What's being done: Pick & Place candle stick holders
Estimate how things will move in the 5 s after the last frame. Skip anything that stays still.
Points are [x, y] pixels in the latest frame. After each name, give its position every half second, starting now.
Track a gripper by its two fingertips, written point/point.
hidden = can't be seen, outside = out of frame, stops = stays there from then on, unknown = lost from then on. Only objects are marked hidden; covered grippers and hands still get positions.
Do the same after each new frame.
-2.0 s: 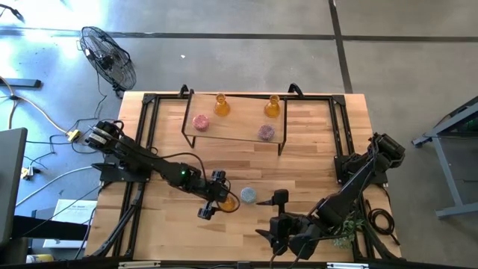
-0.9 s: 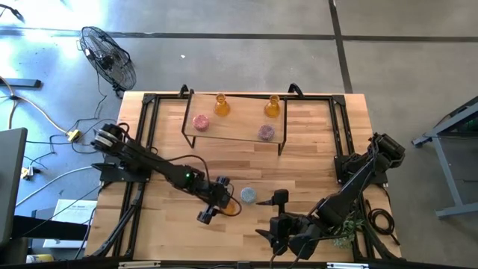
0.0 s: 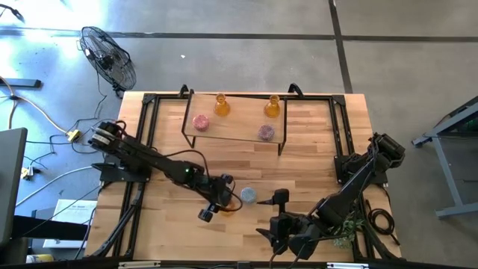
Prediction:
amber glass candlestick holder: [227, 204] [232, 185] [237, 132] [240, 96] [244, 95] [245, 95] [244, 100] [246, 103] [247, 107] stops
robot's left gripper: [233, 204]/[229, 211] [236, 181]/[232, 190] [240, 128]/[239, 137] [242, 88]/[243, 96] [246, 84]/[247, 90] [247, 89]/[248, 95] [247, 95]/[247, 100] [249, 96]/[249, 101] [250, 100]/[250, 106] [250, 103]/[250, 108] [250, 103]/[250, 110]

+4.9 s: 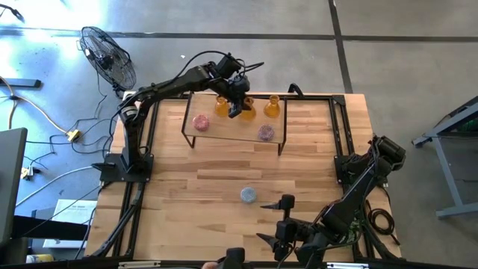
robot's left gripper: [250, 103]/[250, 109] [251, 103]/[251, 113] [250, 98]/[251, 111] [249, 80]/[250, 99] [228, 141]/[216, 160] [221, 181]/[207, 196] [223, 198]/[208, 213] [214, 202]/[206, 221] [214, 196]/[211, 215] [203, 187]/[199, 207] [195, 178]/[191, 198]
robot's right gripper: [257, 233]/[261, 207] [257, 233]/[261, 207] [257, 234]/[261, 208] [257, 234]/[261, 208] [258, 235]/[261, 209] [258, 235]/[261, 209] [259, 236]/[261, 211] [260, 235]/[261, 210] [260, 232]/[261, 207] [254, 210]/[255, 185] [250, 207]/[251, 186]

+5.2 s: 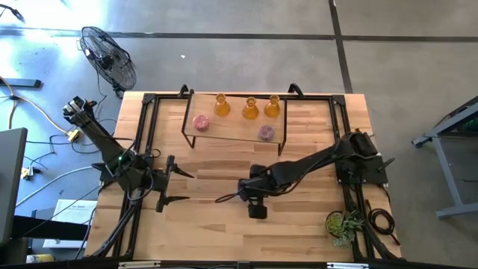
robot's right gripper: [249, 207]/[250, 186] [248, 204]/[249, 185] [248, 204]/[249, 184] [249, 203]/[250, 184] [246, 202]/[250, 184] [245, 203]/[251, 185] [244, 202]/[250, 184] [244, 200]/[250, 185] [245, 198]/[250, 185] [230, 203]/[234, 190] [216, 204]/[218, 191]

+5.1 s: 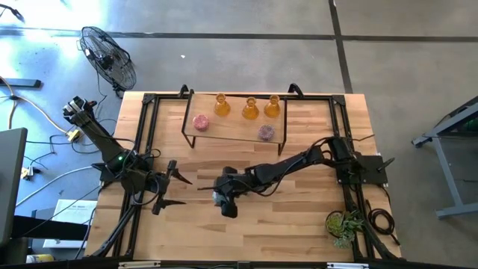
round blue patterned candle tin: [220, 197] [221, 164] [223, 138] hidden hidden hidden hidden [235, 125] stops
robot's left gripper: [193, 185]/[187, 203] [192, 186]/[186, 205] [192, 189]/[184, 207] [191, 188]/[184, 206] [191, 189]/[183, 207] [191, 189]/[184, 207] [192, 189]/[184, 207] [193, 188]/[187, 206] [188, 150]/[194, 170] [183, 147]/[187, 167] [166, 131]/[167, 150]
robot's right gripper: [215, 204]/[216, 190] [211, 179]/[211, 162] [221, 139]/[224, 123] [228, 136]/[233, 122] [229, 136]/[235, 121] [228, 130]/[234, 114] [227, 132]/[233, 113] [245, 160]/[249, 139] [265, 170]/[270, 148] [287, 176]/[293, 151] [314, 172]/[321, 146]

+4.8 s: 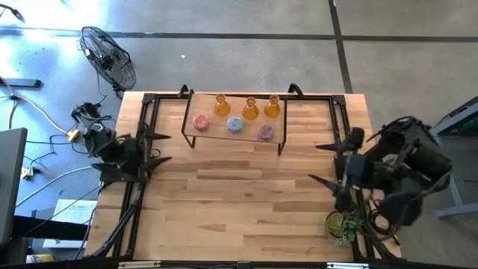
robot's left gripper: [172, 138]/[173, 158] [166, 134]/[166, 151] [176, 159]/[172, 176] [182, 171]/[177, 188] [179, 186]/[168, 201] [179, 186]/[169, 202] [180, 185]/[170, 200] [180, 184]/[170, 200] [180, 183]/[171, 199] [181, 181]/[172, 197] [178, 189]/[167, 204]
robot's right gripper: [308, 174]/[314, 147] [321, 160]/[328, 138] [316, 158]/[322, 140] [307, 173]/[313, 155] [299, 176]/[303, 159] [297, 179]/[296, 164] [297, 167]/[298, 159] [303, 157]/[304, 155] [307, 157]/[307, 157] [303, 157]/[303, 157] [301, 153]/[301, 153]

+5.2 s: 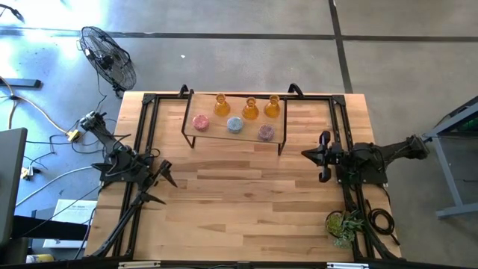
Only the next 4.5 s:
robot's left gripper: [179, 189]/[168, 205] [188, 168]/[182, 185] [190, 150]/[190, 166] [187, 137]/[189, 153] [188, 141]/[191, 157] [188, 141]/[191, 157] [188, 139]/[189, 153] [187, 138]/[190, 150] [188, 141]/[189, 146] [189, 146]/[189, 146]

